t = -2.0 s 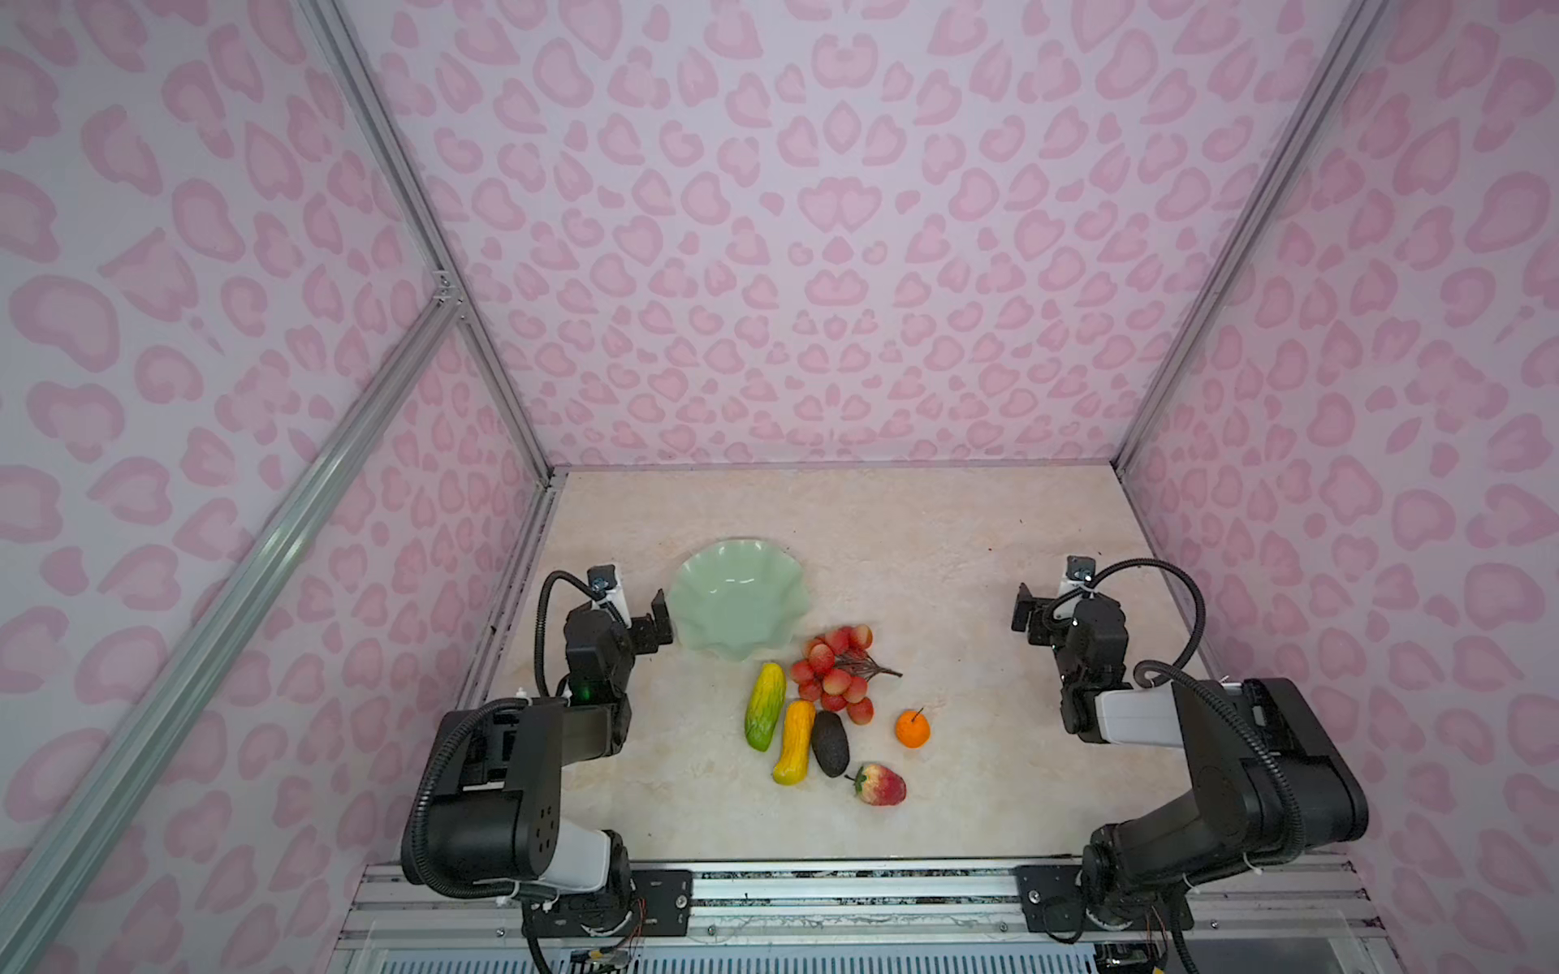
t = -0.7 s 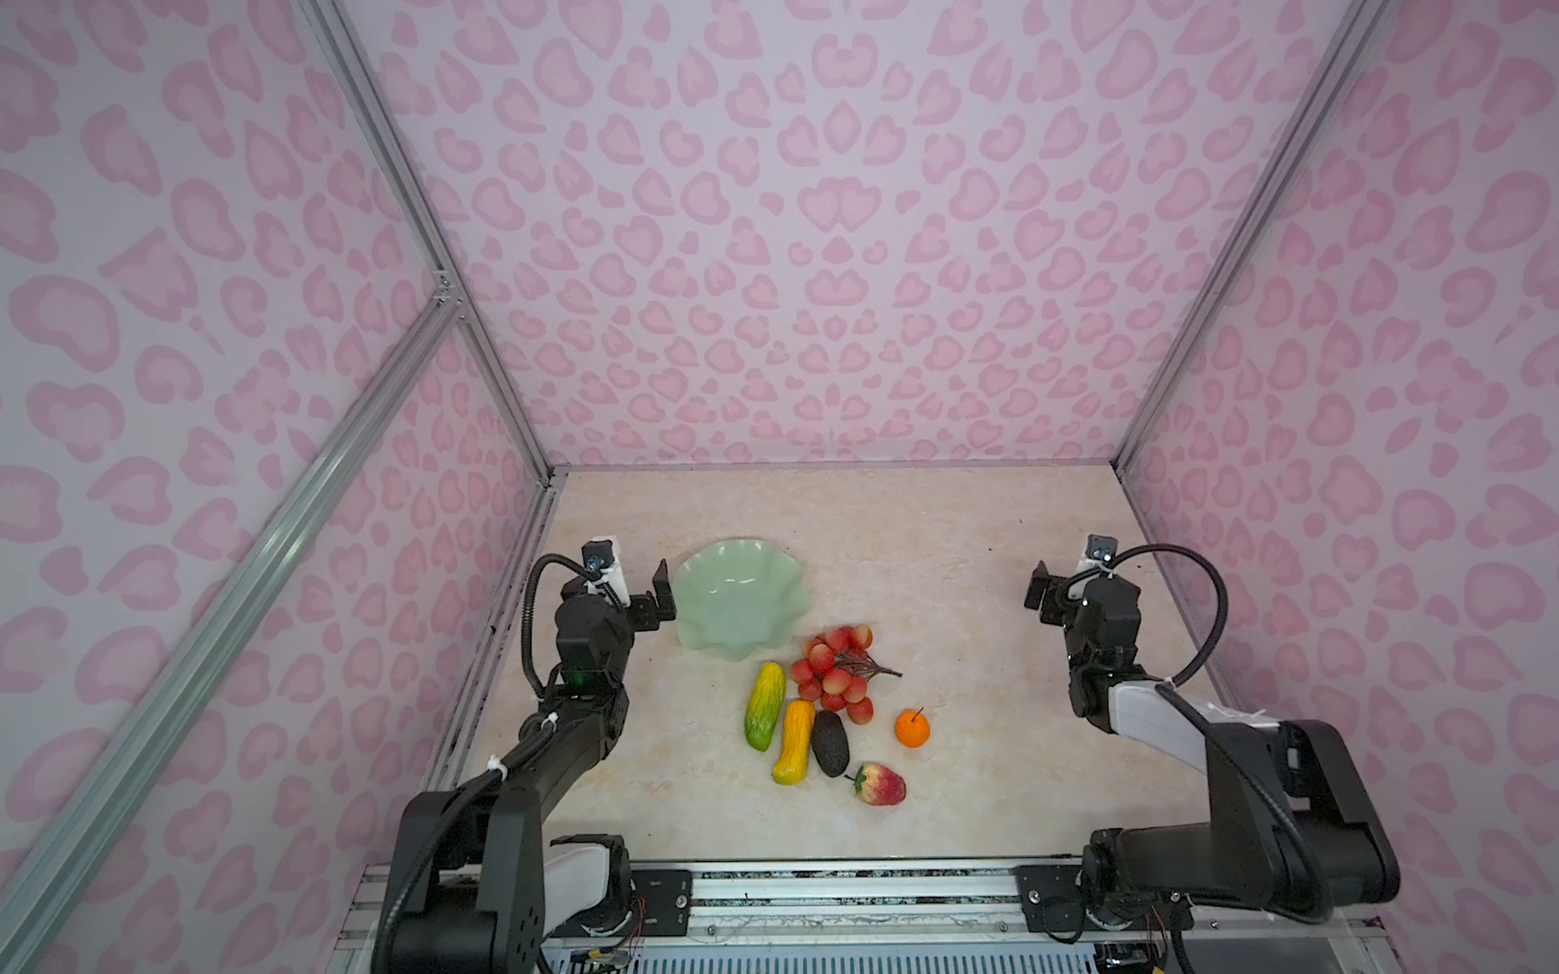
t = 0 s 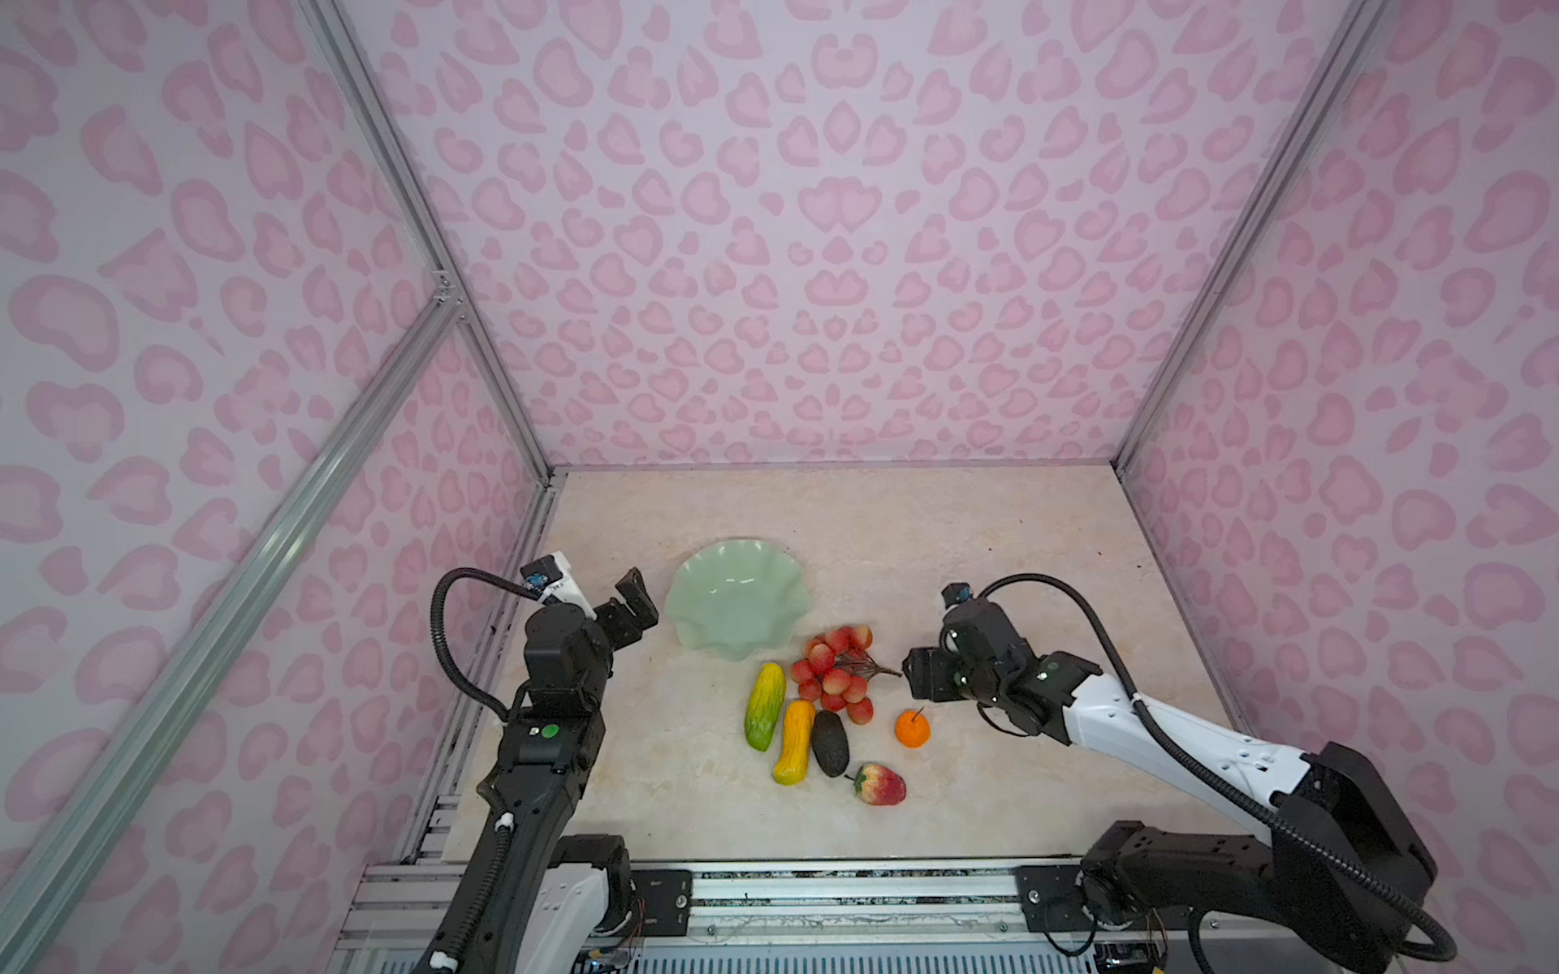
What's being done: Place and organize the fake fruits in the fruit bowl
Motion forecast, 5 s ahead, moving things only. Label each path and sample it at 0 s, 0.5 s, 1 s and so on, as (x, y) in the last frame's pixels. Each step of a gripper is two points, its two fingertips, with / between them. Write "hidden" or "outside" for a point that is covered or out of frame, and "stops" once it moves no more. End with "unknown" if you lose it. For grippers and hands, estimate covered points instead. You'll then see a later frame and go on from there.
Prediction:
small orange: (911, 726) hidden hidden hidden hidden (736, 606) stops
yellow-green cucumber: (765, 704) (765, 704) (765, 704) (765, 704) (765, 704) (765, 704) (765, 704) (765, 704) (763, 704) (747, 690) (705, 622)
robot's left gripper: (577, 598)/(637, 572) (572, 608)/(632, 580) (568, 625)/(627, 594) (568, 650)/(622, 614) (579, 674)/(629, 637) (588, 675)/(636, 640) (660, 677)/(703, 660) (718, 705)/(765, 704) (747, 702)/(785, 704) (728, 702)/(755, 702) (689, 611)/(716, 609)
robot's right gripper: (905, 666)/(953, 663) (894, 739)/(928, 733) (883, 685)/(903, 680) (764, 598)/(783, 590) (732, 623)/(749, 613) (723, 596)/(761, 576) (838, 544)/(889, 537) (890, 553)/(942, 553) (915, 562)/(968, 565) stops

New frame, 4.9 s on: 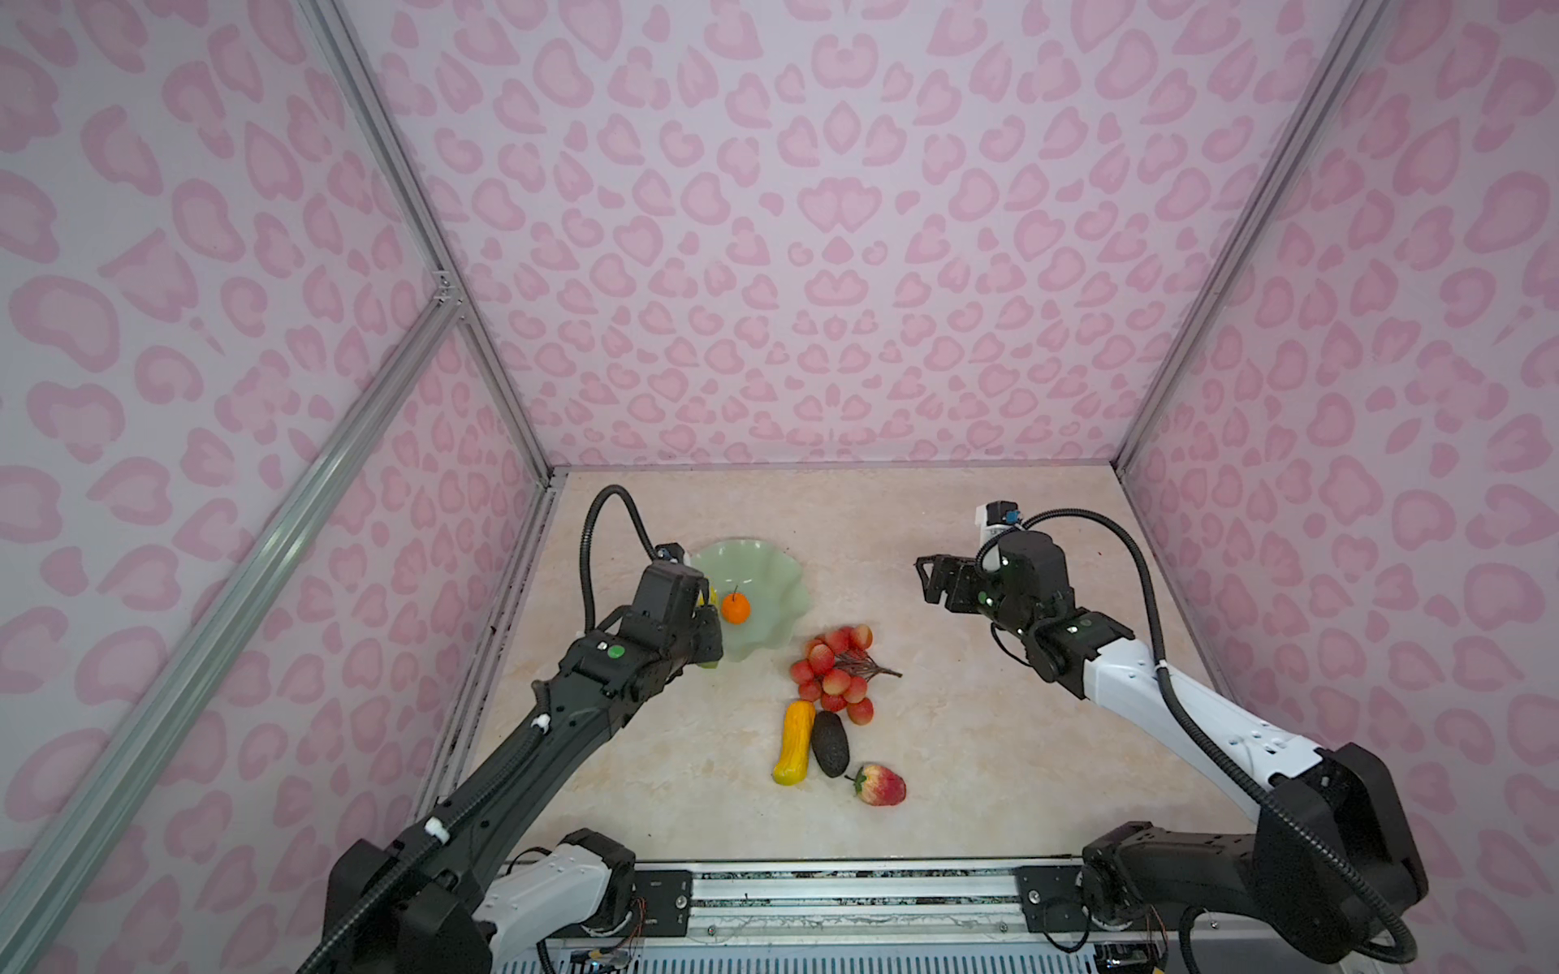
red strawberry: (879, 784) (879, 784) (879, 784) (879, 784) (878, 781) (848, 708) hidden hidden hidden hidden (748, 614)
robot's left gripper: (688, 624)/(716, 621) (697, 602)/(721, 600) (698, 600)/(736, 593) (652, 561)/(708, 547) (592, 636)/(652, 604) (568, 663)/(624, 622) (557, 692)/(609, 648) (567, 707)/(616, 664) (570, 707)/(619, 664) (570, 707)/(619, 664) (607, 697)/(654, 667)
robot's right gripper: (919, 562)/(969, 567) (940, 593)/(992, 597) (928, 658)/(976, 651) (872, 789)/(907, 745) (862, 803)/(884, 773) (840, 726)/(854, 710) (741, 583)/(756, 572) (726, 580)/(740, 569) (735, 571)/(749, 559) (736, 619)/(750, 607) (737, 600)/(768, 578)

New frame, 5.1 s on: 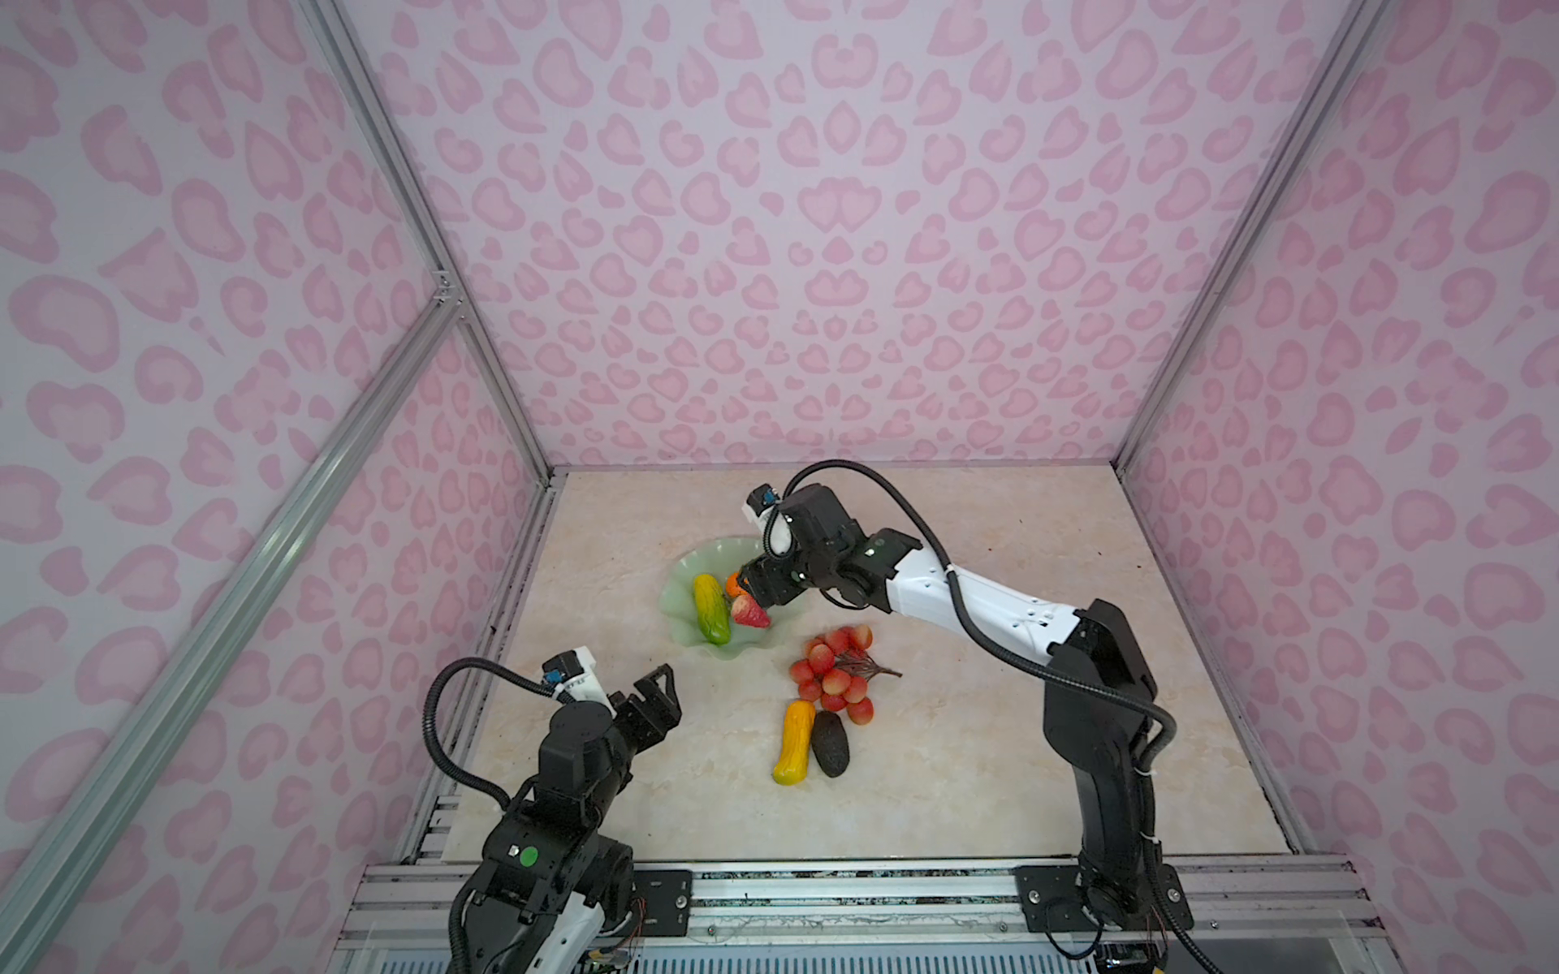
long yellow squash: (794, 743) (794, 743) (794, 743) (793, 736) (778, 719) (750, 614) (768, 586) (768, 600) stops
dark avocado: (831, 743) (831, 743) (831, 743) (836, 741) (849, 738) (843, 742) (843, 743) (843, 743) (843, 743) (838, 743) (808, 715)
robot's left gripper: (624, 693)/(670, 668) (721, 719)/(765, 719) (776, 718)/(825, 726) (781, 726)/(808, 730) (765, 707)/(789, 710) (732, 596)/(756, 596) (762, 568)/(783, 568) (753, 578)/(785, 576) (690, 533)/(742, 526) (610, 634)/(673, 612) (579, 665)/(640, 635)
robot's right gripper: (738, 582)/(776, 557) (851, 558)/(897, 551) (891, 558)/(940, 557) (899, 561)/(948, 561) (900, 561)/(948, 563) (907, 563)/(955, 565) (919, 598)/(968, 600) (904, 659)/(949, 652) (855, 754)/(888, 731) (832, 757)/(856, 737) (812, 734)/(825, 719)

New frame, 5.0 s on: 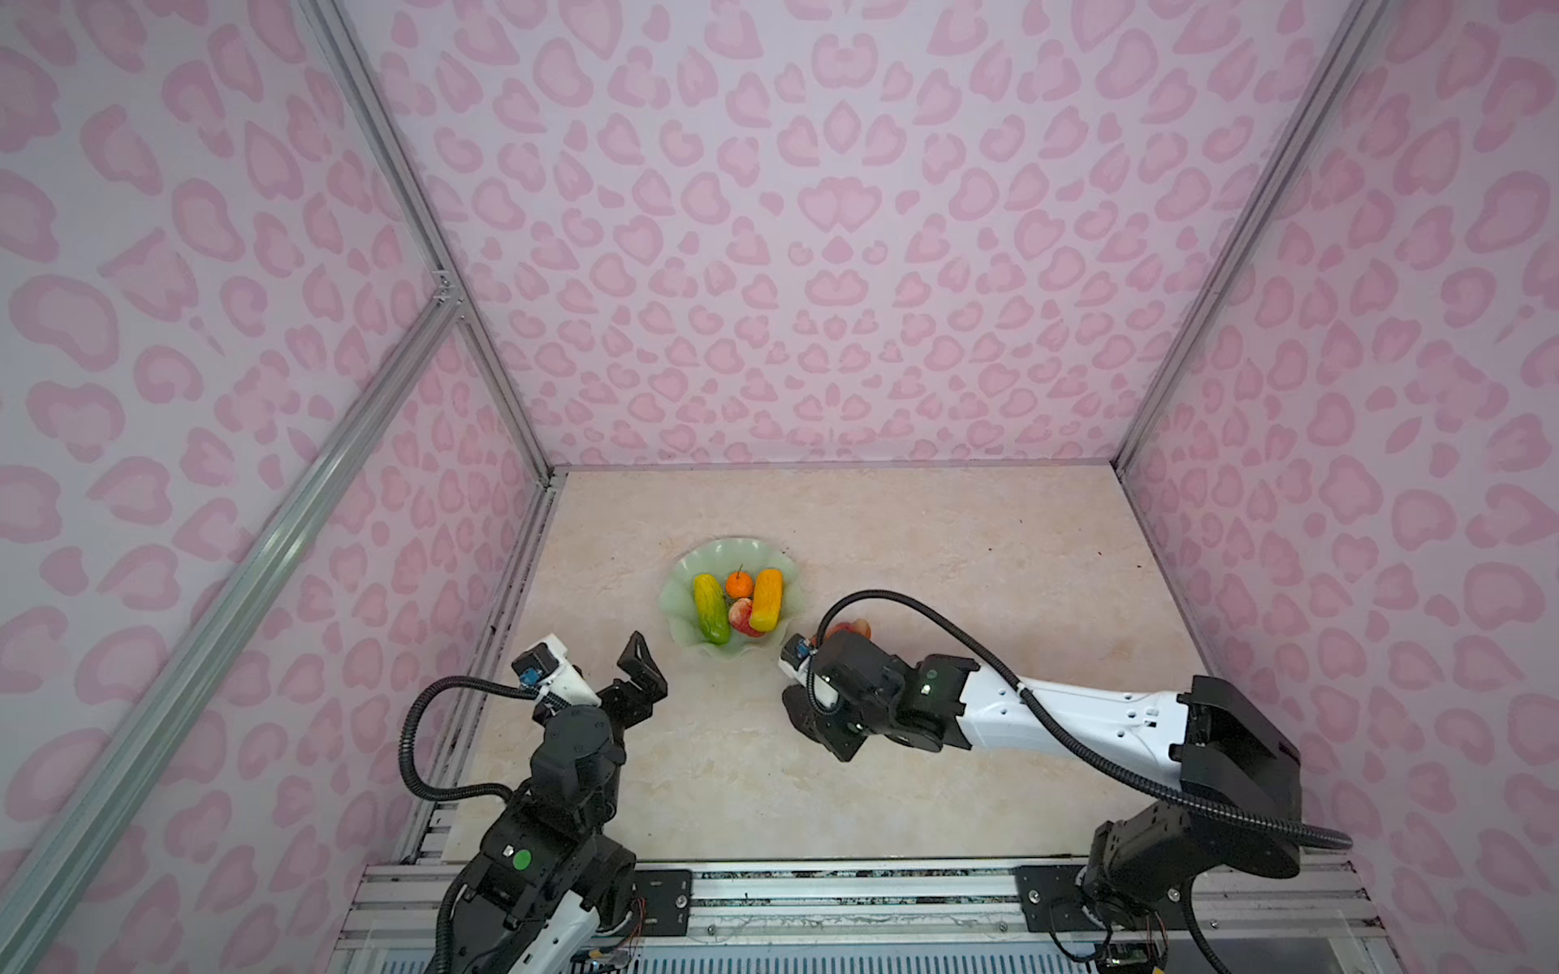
dark avocado: (806, 713) (714, 626) stops
bunch of red lychees: (840, 667) (840, 667) (840, 667) (840, 667) (840, 667) (840, 667) (840, 667) (841, 667) (850, 665) (847, 626) (805, 604)
robot's left gripper: (579, 666)/(640, 635) (585, 673)/(644, 645) (597, 676)/(657, 655) (613, 669)/(673, 651) (621, 662)/(680, 645) (620, 663)/(678, 644) (619, 662)/(677, 643) stops
robot's right gripper: (808, 726)/(820, 711) (717, 632)/(728, 616) (712, 639)/(735, 608) (849, 622)/(881, 605) (900, 674)/(927, 689) (890, 657)/(908, 685) (879, 652)/(889, 681) (874, 642)/(876, 661) (886, 644)/(887, 646) (865, 582)/(867, 583) (807, 552)/(810, 552)

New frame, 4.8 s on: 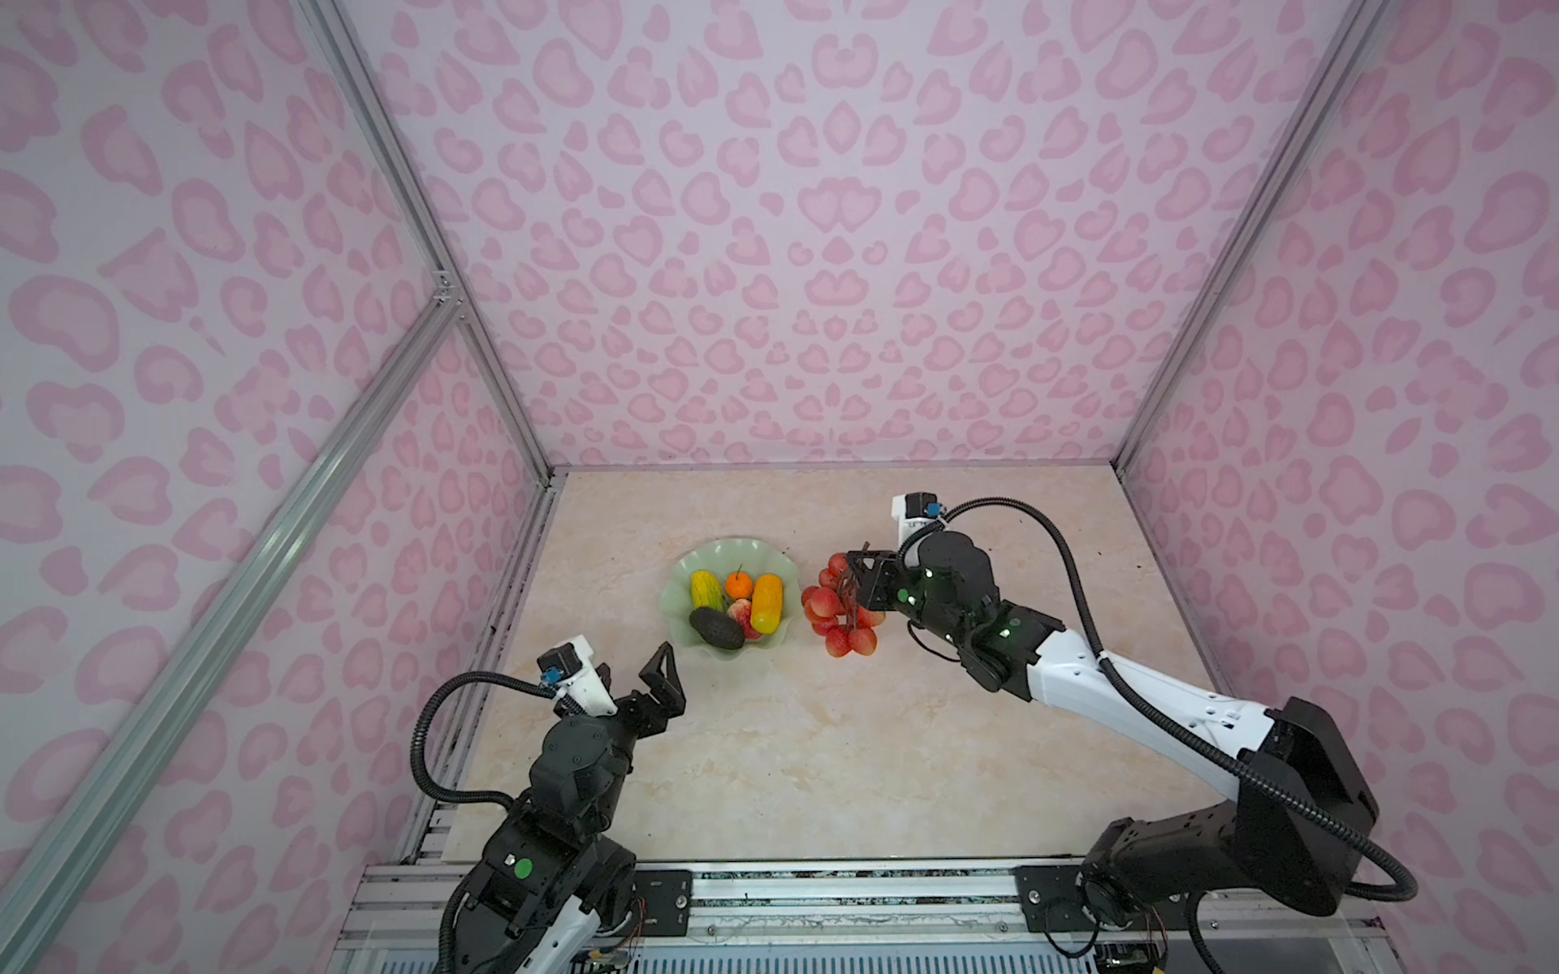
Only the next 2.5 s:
bunch of red lychees: (840, 604) (765, 604) (748, 600) (745, 591) stops
robot's left gripper: (608, 664)/(669, 646) (605, 665)/(666, 647) (604, 665)/(665, 647) (596, 660)/(659, 641) (574, 643)/(640, 622) (571, 620)/(631, 602)
robot's right gripper: (848, 557)/(850, 557) (762, 551)/(764, 551) (731, 545)/(733, 545) (754, 506)/(794, 509) (960, 573)/(1023, 571) (1040, 614)/(1105, 626)

